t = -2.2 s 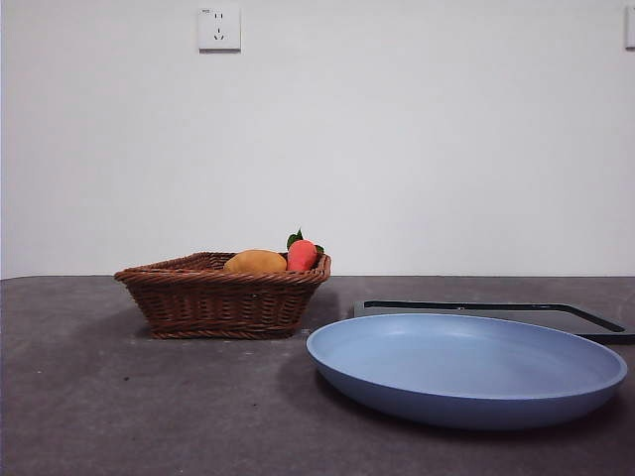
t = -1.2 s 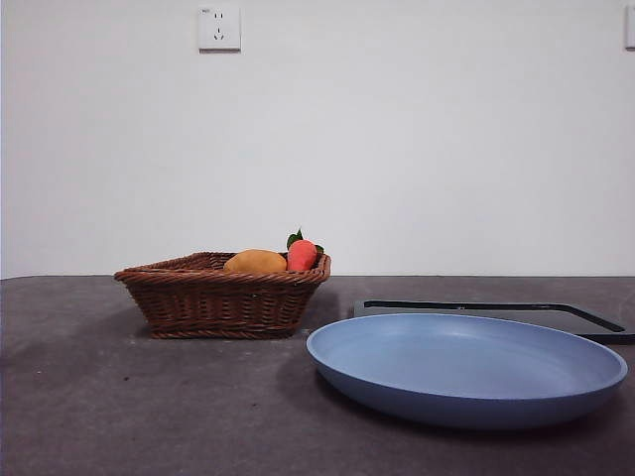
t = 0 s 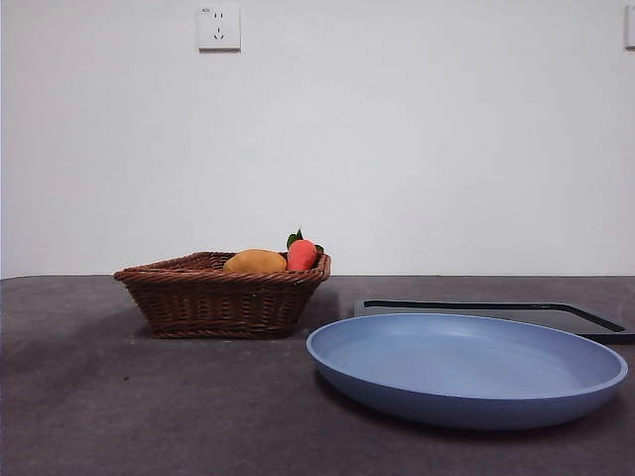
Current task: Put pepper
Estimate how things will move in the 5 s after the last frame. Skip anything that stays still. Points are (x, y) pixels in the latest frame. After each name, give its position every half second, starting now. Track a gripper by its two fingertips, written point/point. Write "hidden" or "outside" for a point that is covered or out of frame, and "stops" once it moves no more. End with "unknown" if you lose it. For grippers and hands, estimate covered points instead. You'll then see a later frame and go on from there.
blue plate: (466, 370) (466, 370) (466, 370) (466, 370) (462, 326) (501, 209) (547, 112) (552, 101) (552, 101) (541, 118) (507, 228)
green pepper: hidden hidden hidden hidden hidden hidden hidden hidden hidden (229, 207) (351, 132)
left gripper: outside outside outside outside (43, 37)/(91, 0) (119, 111)/(169, 85) (208, 221)/(260, 209) (214, 285)/(269, 281) (219, 306)/(260, 303) (220, 228)/(254, 233) (330, 129)/(380, 137)
right gripper: outside outside (540, 298)/(597, 319) (548, 355)/(588, 356) (559, 313)/(576, 309) outside outside outside outside outside (602, 254)/(612, 256)

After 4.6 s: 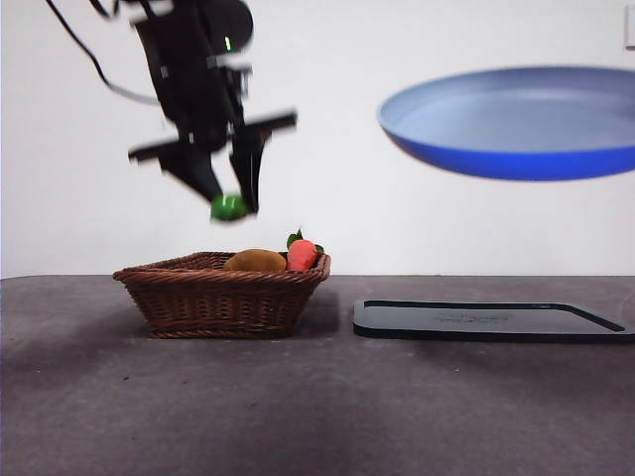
blue plate: (538, 123) (499, 256) (494, 253) (489, 250) (492, 251) (482, 279) (476, 300) stops
green pepper: (229, 207) (384, 113) (430, 178) (473, 239) (476, 240) (470, 273) (466, 295) stops
left gripper: (218, 205)/(254, 212) (360, 111)/(414, 118) (402, 180)/(455, 186) (441, 238)/(492, 240) (436, 115)/(477, 98) outside outside outside outside outside outside
right gripper: outside (602, 254)/(612, 256) (597, 250)/(607, 253) (593, 247)/(602, 251) (596, 245)/(605, 254) (570, 275)/(577, 286) (554, 299)/(571, 312) (559, 201)/(587, 214) outside outside outside

